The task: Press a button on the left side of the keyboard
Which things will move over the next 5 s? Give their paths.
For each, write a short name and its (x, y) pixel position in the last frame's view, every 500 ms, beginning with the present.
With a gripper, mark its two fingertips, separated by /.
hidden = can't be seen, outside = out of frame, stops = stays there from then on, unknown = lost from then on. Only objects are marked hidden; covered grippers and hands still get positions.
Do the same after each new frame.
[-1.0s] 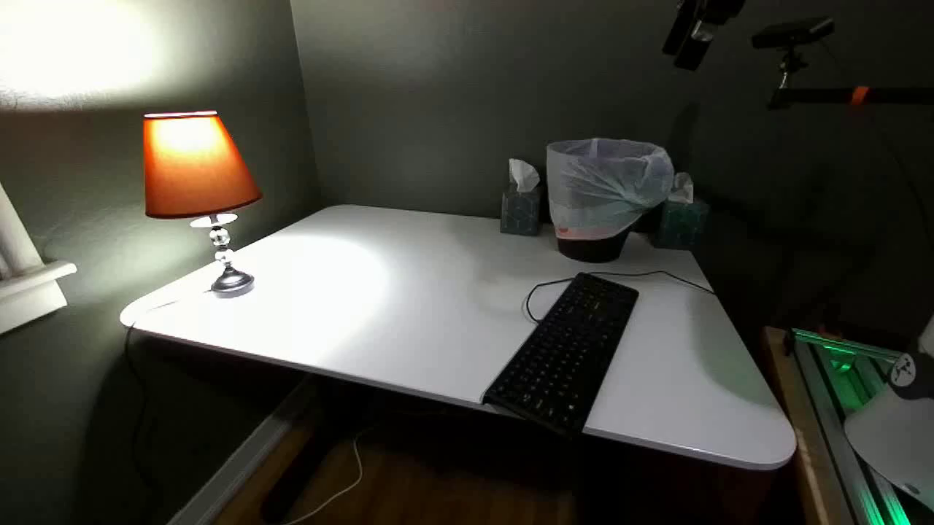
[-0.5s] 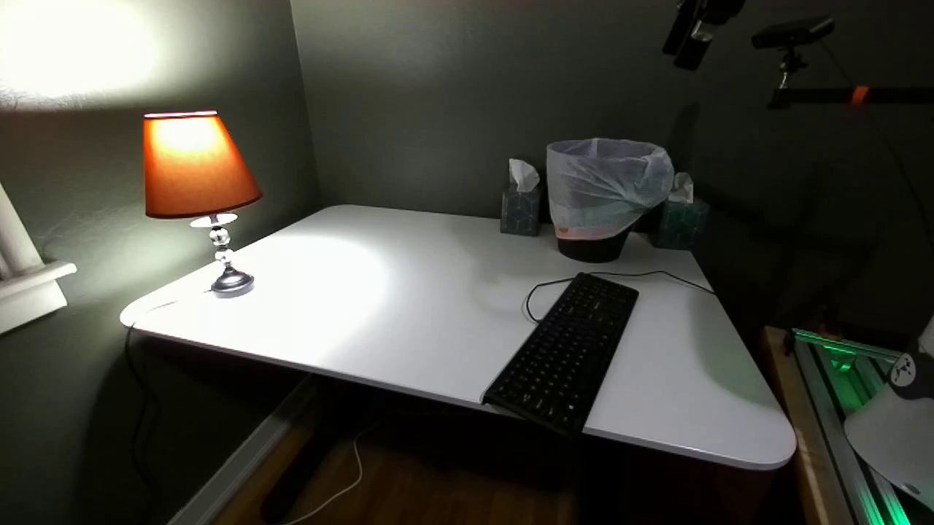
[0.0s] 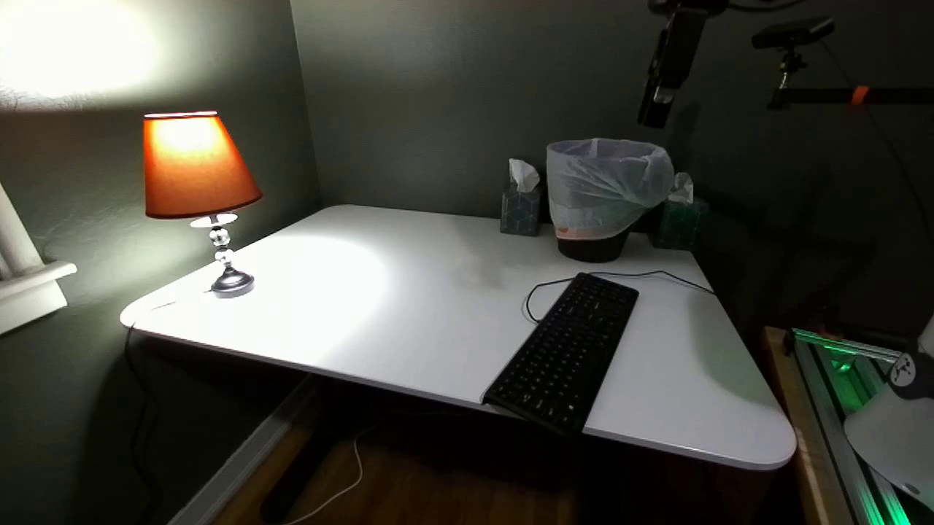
gripper: (645, 125)/(652, 129) (627, 211)/(629, 219) (599, 251)/(591, 268) (594, 258)/(585, 277) (596, 291)/(588, 314) (588, 331)/(584, 343) (574, 353)/(574, 353) (566, 369)/(566, 369) (553, 384)/(552, 384) stops

